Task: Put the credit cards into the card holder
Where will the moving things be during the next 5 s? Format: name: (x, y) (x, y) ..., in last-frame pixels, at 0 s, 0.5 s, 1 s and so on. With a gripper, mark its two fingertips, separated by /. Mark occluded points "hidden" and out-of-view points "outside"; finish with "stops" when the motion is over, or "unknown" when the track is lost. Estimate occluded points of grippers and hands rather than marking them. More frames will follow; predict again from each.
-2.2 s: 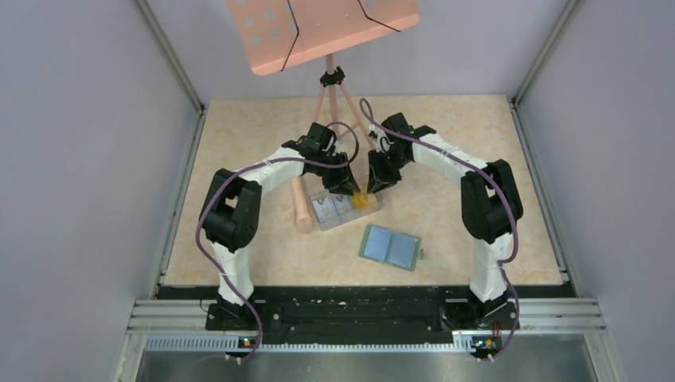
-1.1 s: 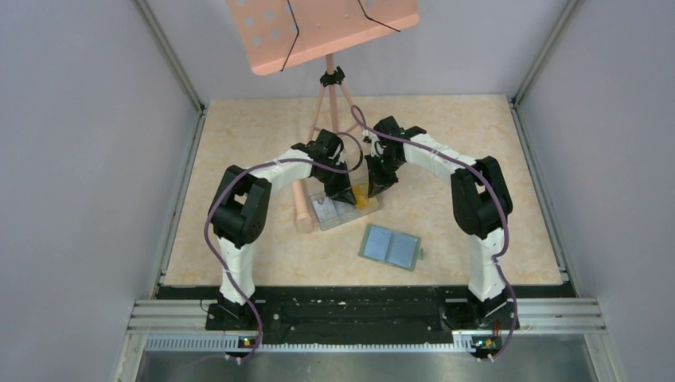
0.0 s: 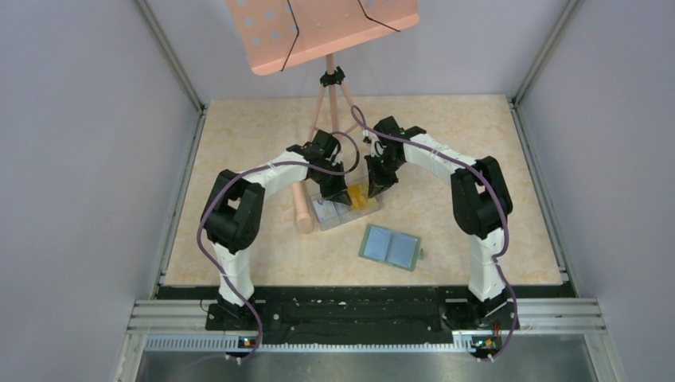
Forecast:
gold credit card: (356, 196) (351, 197) (343, 198) (342, 196) (344, 193) (347, 189) (349, 187) (352, 187) (357, 191) (371, 208) (388, 227)
robot's left gripper: (350, 202)/(350, 202) (345, 202)/(345, 202) (341, 203)/(341, 203) (340, 201)/(340, 201) (343, 196)/(343, 196) (346, 192)/(346, 192) (345, 195)/(345, 195) (348, 195)/(348, 195) (348, 198)/(350, 197) (354, 229)/(358, 227) (358, 239)/(360, 239)
robot's right gripper: (370, 196)/(370, 196) (370, 196)/(370, 196) (365, 196)/(368, 196) (356, 187)/(367, 189) (348, 185)/(359, 189) (347, 186)/(356, 190) (355, 184)/(359, 186) (355, 183)/(356, 185) (361, 188)/(361, 188) (387, 211)/(387, 211) (402, 229)/(402, 229)

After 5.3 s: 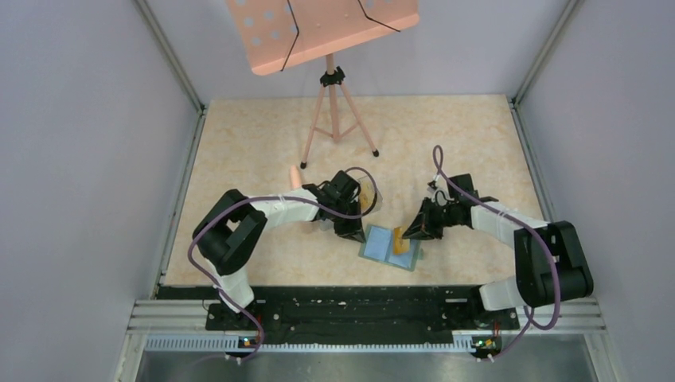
gold credit card: (400, 241) (398, 244) (397, 248) (398, 244) (396, 245) (392, 245) (390, 246) (391, 246) (384, 247) stops
robot's left gripper: (363, 240)/(364, 240) (365, 247)/(366, 247) (368, 252)/(368, 252) (368, 252)/(368, 252) (368, 252)/(368, 252) (369, 253)/(369, 253) (369, 253)/(369, 253) (370, 254)/(370, 254) (370, 254)/(370, 254) (368, 249)/(370, 250) (357, 201)/(370, 201)
robot's right gripper: (404, 236)/(404, 236) (402, 243)/(402, 243) (399, 244)/(399, 244) (401, 240)/(401, 240) (397, 241)/(397, 241) (395, 242)/(395, 242) (390, 243)/(394, 244) (391, 237)/(406, 241) (384, 246)/(391, 247) (380, 242)/(394, 244) (370, 204)/(389, 205)

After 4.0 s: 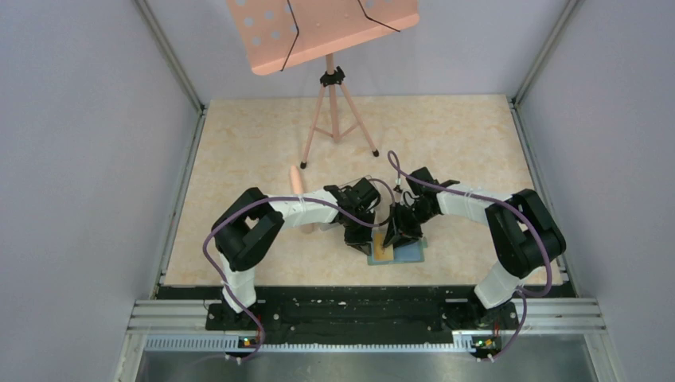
robot's left gripper: (370, 254)/(370, 254) (368, 249)/(370, 249) (357, 200)/(370, 200) (313, 202)/(322, 196) (310, 218)/(315, 214) (317, 217)/(318, 217) stops
robot's right gripper: (384, 246)/(391, 247) (380, 242)/(394, 244) (369, 203)/(388, 204) (344, 185)/(354, 186) (334, 207)/(339, 207) stops

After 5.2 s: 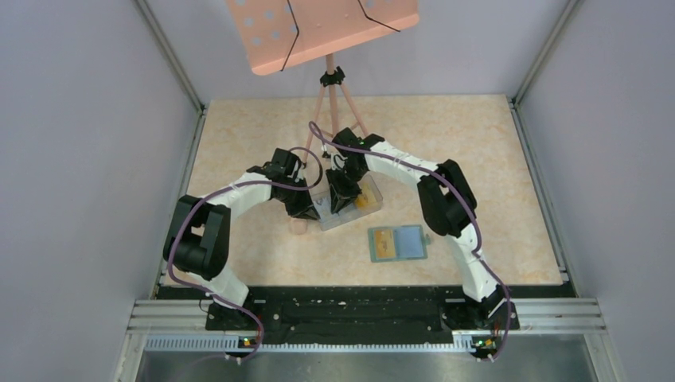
robot's left gripper: (317, 218)/(318, 217) (317, 218)/(318, 217) (317, 218)/(317, 218) (317, 218)/(317, 217) (317, 218)/(317, 217) (317, 218)/(318, 217) (314, 216)/(315, 216) (313, 205)/(313, 205) (305, 201)/(311, 200) (317, 200)/(325, 198) (322, 204)/(329, 202)
robot's right gripper: (332, 213)/(335, 212) (334, 212)/(334, 212) (333, 211)/(333, 211) (323, 204)/(323, 204) (324, 208)/(334, 207) (331, 207)/(345, 205) (335, 211)/(343, 210) stops

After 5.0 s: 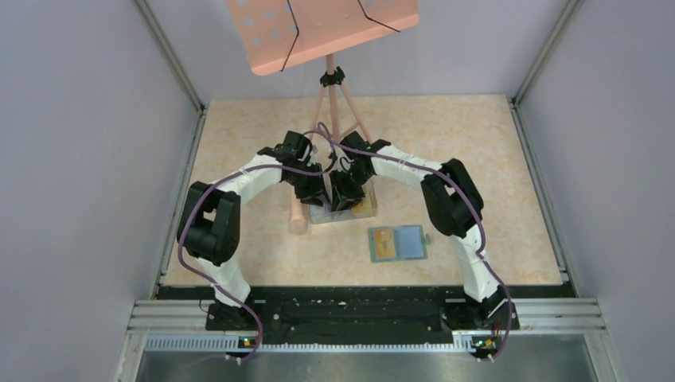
silver credit card: (322, 203) (325, 200) (341, 197) (362, 203) (390, 234) (388, 239) (385, 237) (386, 237) (388, 238) (391, 239) (394, 241)
robot's left gripper: (323, 204)/(329, 202) (327, 205)/(327, 205) (324, 187)/(324, 187) (362, 205)/(362, 205) (387, 238)/(387, 238) (386, 246)/(386, 246) (384, 240)/(384, 240) (384, 240)/(384, 240) (387, 240)/(387, 240) (388, 242)/(388, 242) (391, 246)/(391, 246)
robot's right gripper: (333, 213)/(339, 213) (333, 212)/(339, 212) (343, 192)/(356, 193) (400, 201)/(415, 207) (415, 242)/(430, 250) (407, 245)/(420, 252) (411, 239)/(425, 246) stops

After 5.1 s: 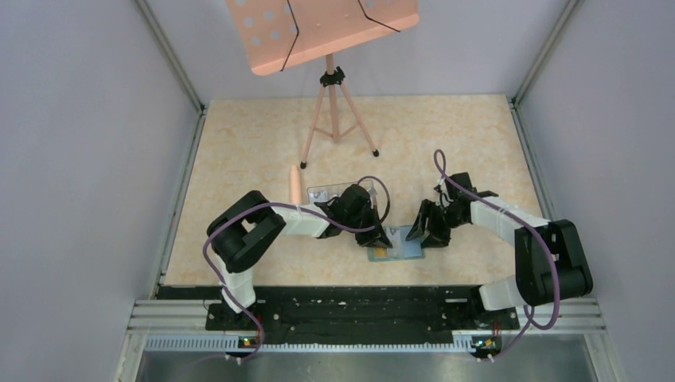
gold credit card: (382, 243) (382, 243) (382, 242) (382, 241) (380, 241) (379, 241) (376, 240) (367, 237) stops
green and blue card holder: (395, 243) (395, 243) (395, 242) (395, 241) (393, 241) (392, 241) (388, 240) (380, 239) stops
robot's left gripper: (391, 246)/(391, 246) (391, 243)/(391, 243) (393, 242)/(393, 242) (396, 242)/(396, 242) (390, 243)/(400, 241) (392, 243)/(404, 242) (389, 243)/(406, 244) (377, 240)/(395, 243) (371, 238)/(385, 242) (392, 240)/(401, 241) (375, 232)/(385, 233)

